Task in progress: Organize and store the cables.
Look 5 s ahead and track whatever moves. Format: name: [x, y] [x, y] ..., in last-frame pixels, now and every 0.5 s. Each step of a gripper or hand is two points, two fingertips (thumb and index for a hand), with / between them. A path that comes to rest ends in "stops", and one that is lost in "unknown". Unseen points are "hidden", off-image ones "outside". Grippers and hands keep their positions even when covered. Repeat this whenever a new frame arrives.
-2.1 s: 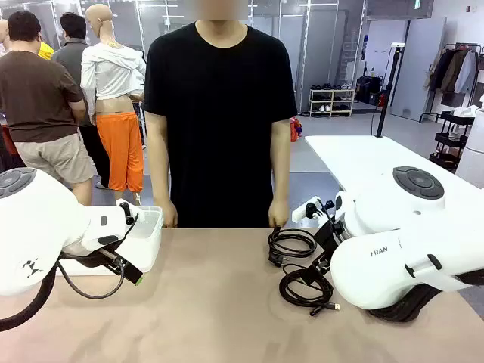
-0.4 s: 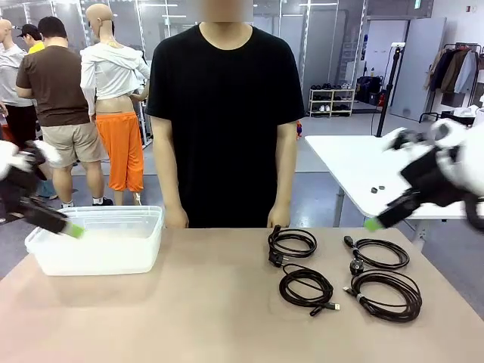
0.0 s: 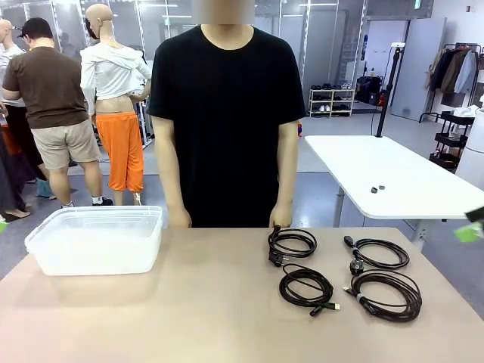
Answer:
coiled black power cable: [292, 245] [292, 245] [292, 245] [293, 246] [294, 247] [283, 213] [286, 166] [298, 147] [315, 143] [326, 140] [328, 138]
hand on the left: [190, 226]/[185, 232] [195, 226]/[189, 232] [203, 226]/[198, 233] [207, 224]/[203, 230] [209, 222]/[205, 228] [223, 216]/[221, 222] [286, 184]/[288, 191] [317, 149]/[322, 160] [337, 142]/[342, 150] [349, 137]/[352, 144] [353, 133]/[357, 139]
hand on the right: [271, 225]/[276, 229] [275, 225]/[281, 228] [283, 225]/[288, 227] [277, 229]/[285, 233] [268, 241]/[279, 247] [269, 199]/[279, 204] [277, 147]/[281, 157] [295, 137]/[300, 144] [322, 131]/[323, 138] [335, 128]/[337, 135] [339, 127]/[342, 133]
robot's right gripper: [470, 220]/[463, 237] outside outside outside outside outside outside outside outside outside [473, 195]/[452, 200]

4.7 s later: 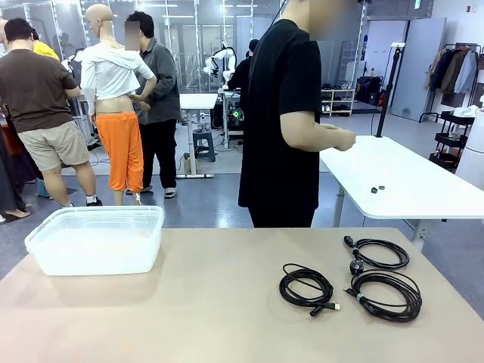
hand on the left: [352, 134]/[355, 139] [354, 133]/[358, 138] [353, 134]/[357, 140] [357, 144]/[360, 149] [370, 180]/[376, 183] [367, 172]/[373, 174] [361, 142]/[365, 147] [359, 131]/[362, 136] [359, 132]/[363, 138] stops
robot's right gripper: outside [462, 195]/[439, 199] [410, 210]/[381, 212] [380, 222]/[351, 223] [369, 238]/[340, 240] [369, 238]/[340, 239] [369, 238]/[340, 239] [370, 249]/[340, 247] [358, 254]/[343, 252] [357, 252]/[346, 251] [353, 249]/[349, 249]

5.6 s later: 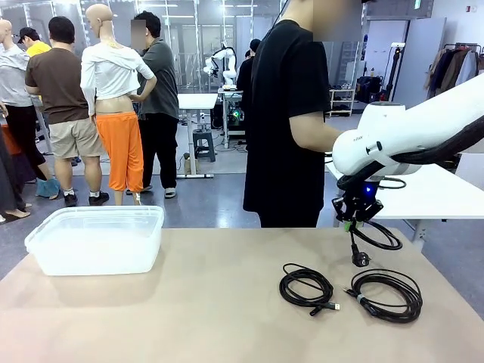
coiled black power cable: [333, 147] [333, 148] [333, 149] [335, 149] hidden hidden hidden hidden hidden [333, 152] [326, 163]
coiled black power cable with grey strap: [374, 239] [372, 240] [358, 240] [298, 240] [261, 256] [241, 278] [234, 279] stops
hand on the left: [353, 138]/[359, 143] [352, 133]/[358, 138] [351, 129]/[357, 135] [349, 132]/[355, 137] [349, 133]/[355, 139] [349, 135]/[355, 141] [349, 136]/[355, 142] [351, 138]/[357, 144] [351, 140]/[355, 148] [350, 141]/[353, 153] [334, 155]/[334, 168]
hand on the right: [341, 133]/[348, 138] [345, 129]/[350, 134] [348, 126]/[352, 132] [344, 130]/[350, 136] [343, 131]/[349, 137] [343, 132]/[349, 138] [344, 134]/[350, 140] [345, 135]/[351, 141] [345, 136]/[349, 143] [344, 137]/[347, 146] [341, 149]/[338, 158]
robot's right gripper: [353, 229]/[347, 229] [354, 230]/[348, 230] [340, 226]/[334, 226] [274, 227]/[268, 227] [238, 244]/[232, 245] [220, 271]/[214, 271] [221, 274]/[197, 276] [227, 267]/[195, 268] [259, 229]/[228, 229] [321, 219]/[296, 222] [402, 230]/[389, 237]

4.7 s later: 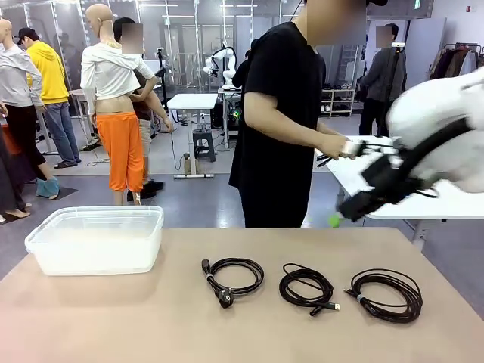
coiled black power cable: [333, 152] [322, 170] [321, 201] [336, 239] [344, 249] stops
coiled black USB cable: [307, 289] [307, 289] [307, 289] [307, 289] [307, 289] [307, 289] [307, 289] [304, 285] [290, 250] [298, 221] [336, 177]
hand on the left: [350, 142]/[352, 154] [323, 163]/[322, 176] [298, 186]/[299, 200] [265, 206]/[269, 216] [239, 217]/[239, 224] [256, 224]/[251, 231] [289, 220]/[283, 225] [286, 253]/[298, 264] [272, 236]/[287, 242] [280, 212]/[293, 212] [334, 165]/[331, 176]
hand on the right: [344, 138]/[346, 147] [338, 157]/[333, 165] [343, 190]/[331, 196] [361, 230]/[347, 233] [356, 225]/[351, 232] [335, 205]/[339, 214] [331, 211]/[331, 218] [320, 203]/[319, 209] [321, 206]/[319, 214] [324, 203]/[322, 211] [336, 173]/[332, 184]
robot's left gripper: outside outside outside outside outside [5, 223]/outside [113, 227]/[89, 215] [147, 220]/[119, 210] [148, 221]/[120, 211] [175, 231]/[144, 224] [223, 243]/[188, 236]
robot's right gripper: [351, 220]/[332, 223] [419, 238]/[408, 248] [424, 237]/[415, 250] [424, 238]/[416, 251] [433, 234]/[427, 251] outside outside outside stops

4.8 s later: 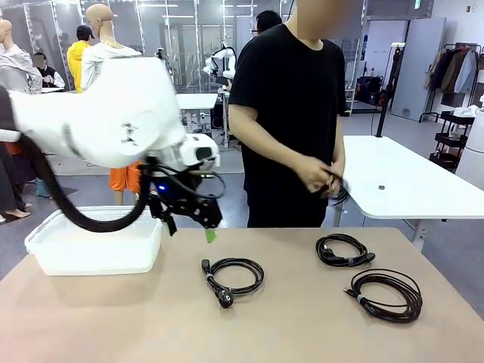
coiled black power cable with grey strap: [233, 280] [233, 280] [233, 280] [233, 280] [233, 280] [233, 280] [233, 280] [233, 280] [235, 280] [235, 276] [227, 264]
coiled black USB cable: [331, 188] [344, 160] [341, 146] [331, 149] [324, 148] [319, 146] [319, 142] [324, 139] [332, 141] [338, 140] [341, 142]
hand on the left: [331, 173]/[327, 184] [339, 153]/[337, 164] [342, 143]/[348, 152] [336, 144]/[342, 154] [330, 142]/[335, 152] [325, 143]/[329, 151] [327, 138]/[332, 144] [335, 136]/[339, 141] [349, 135]/[354, 140] [367, 150]/[372, 155] [369, 179]/[378, 181]
hand on the right: [327, 185]/[324, 197] [350, 155]/[345, 165] [353, 139]/[352, 148] [342, 141]/[340, 151] [335, 142]/[331, 152] [330, 142]/[326, 151] [331, 138]/[328, 147] [345, 133]/[337, 141] [353, 133]/[346, 140] [354, 134]/[349, 141] [356, 135]/[352, 144]
robot's left gripper: [208, 237]/[173, 230] [229, 250]/[193, 244] [228, 261]/[193, 263] [227, 275]/[193, 279] [227, 272]/[193, 277] [226, 274]/[193, 280] [229, 277]/[197, 285] [213, 284]/[213, 284] [216, 281]/[212, 282] [216, 271]/[210, 272] [207, 254]/[200, 254]

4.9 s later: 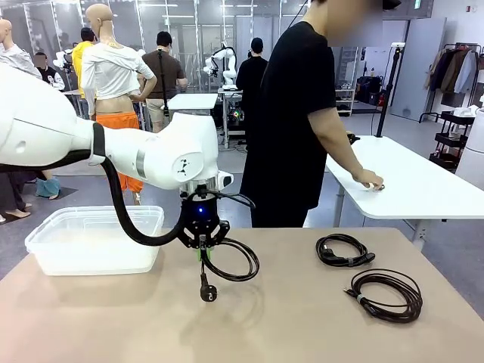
coiled black power cable with grey strap: [228, 265] [227, 263] [227, 261] [188, 213] [144, 208] [109, 210] [109, 228] [109, 240] [108, 240] [105, 243] [103, 245]
coiled black USB cable: [340, 141] [349, 147] [336, 145] [321, 140] [303, 144] [288, 147] [290, 149] [295, 150] [301, 151] [305, 151] [309, 150]
hand on the left: [370, 187]/[380, 188] [365, 148]/[368, 154] [341, 121]/[345, 125] [329, 122]/[334, 126] [311, 129]/[315, 134] [292, 136]/[296, 141] [292, 137]/[296, 143] [299, 137]/[302, 144] [303, 141]/[307, 147] [309, 138]/[314, 148] [317, 141]/[321, 147]
hand on the right: [352, 134]/[349, 143] [371, 140]/[364, 147] [347, 131]/[343, 141] [333, 127]/[328, 137] [311, 128]/[308, 137] [290, 131]/[290, 138] [292, 134]/[294, 142] [300, 136]/[301, 145] [308, 141]/[307, 148] [314, 140]/[315, 149] [321, 139]/[321, 149]
robot's left gripper: [208, 257]/[202, 257] [207, 254]/[200, 254] [207, 252]/[200, 253] [167, 205]/[161, 206] [114, 185]/[109, 186] [89, 201]/[84, 201] [87, 228]/[81, 228] [90, 232]/[84, 232] [90, 233]/[84, 233] [94, 231]/[72, 230] [95, 226]/[70, 224]

